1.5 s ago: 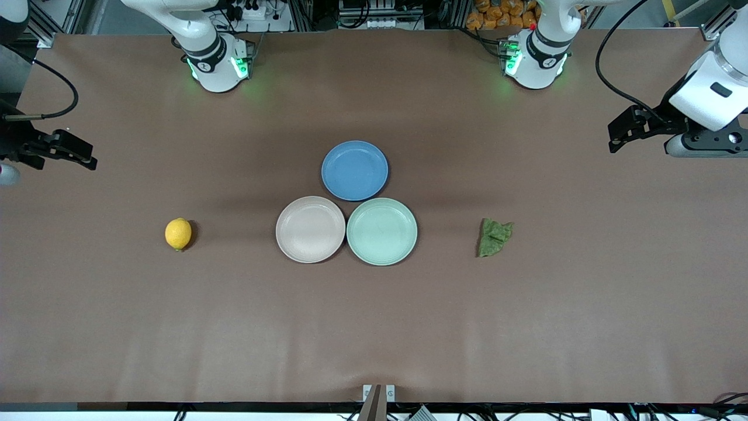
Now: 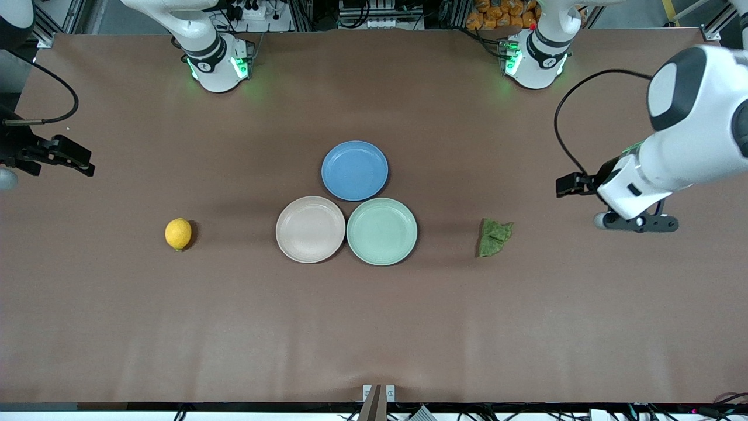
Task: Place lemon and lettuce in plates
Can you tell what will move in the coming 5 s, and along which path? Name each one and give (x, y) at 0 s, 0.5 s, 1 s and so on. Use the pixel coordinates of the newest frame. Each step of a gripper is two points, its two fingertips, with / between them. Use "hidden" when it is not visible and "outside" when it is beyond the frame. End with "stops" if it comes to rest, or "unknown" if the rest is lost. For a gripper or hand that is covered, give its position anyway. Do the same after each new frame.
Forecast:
robot's left gripper: (559, 194)/(599, 196) (543, 204)/(582, 206) (530, 222)/(567, 223) (485, 228)/(520, 227) (474, 226)/(508, 226) stops
robot's right gripper: (42, 171)/(91, 172) (51, 178)/(99, 178) (59, 183)/(105, 183) (58, 183)/(105, 183) (73, 191)/(117, 191) (109, 211)/(148, 211) (130, 222)/(165, 222) (153, 233)/(186, 231) (157, 237)/(188, 234) (160, 239)/(188, 237) (165, 238)/(187, 237)

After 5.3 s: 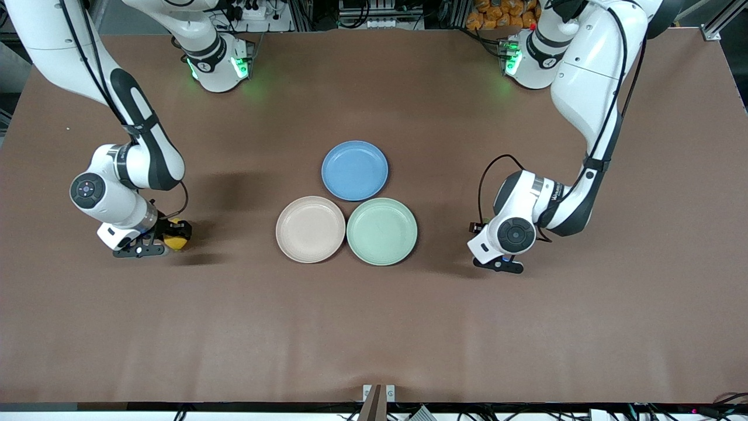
yellow lemon: (176, 235) (176, 238) (178, 240) (216, 238) (254, 233) (279, 229) (300, 226) (307, 228) stops
green lettuce leaf: hidden hidden hidden hidden (482, 257) (459, 251) (434, 245) (408, 241) (393, 236) (389, 230) (389, 225)
robot's left gripper: (480, 229)/(511, 234) (481, 231)/(507, 235) (489, 234)/(495, 235) (488, 245)/(490, 245) (480, 250)/(482, 250) (471, 246)/(473, 246) (423, 239)/(425, 239) (403, 238)/(405, 237) (386, 235)/(387, 234) (377, 227)/(378, 226) (386, 212)/(388, 211)
robot's right gripper: (165, 238)/(187, 237) (165, 239)/(187, 237) (166, 243)/(189, 241) (203, 244)/(227, 240) (242, 236)/(266, 233) (270, 226)/(293, 223) (286, 224)/(309, 222) (293, 226)/(315, 224) (291, 231)/(318, 229) (277, 238)/(309, 237) (233, 249)/(268, 245)

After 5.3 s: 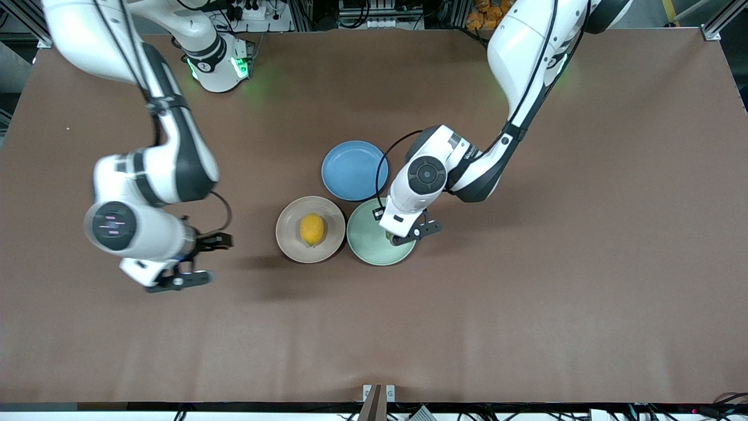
robot's left gripper: (390, 215)/(391, 215) (386, 221)/(396, 218) (385, 233)/(414, 224) (433, 257)/(464, 245) (471, 259)/(504, 248) (491, 248)/(525, 241) (506, 233)/(542, 229) (545, 208)/(586, 208) (574, 170)/(620, 170) (577, 152)/(625, 154) (596, 139)/(647, 142)
robot's right gripper: (190, 252)/(226, 246) (129, 239)/(170, 236) (81, 213)/(126, 213) (55, 180)/(103, 182) (45, 170)/(93, 173) stops

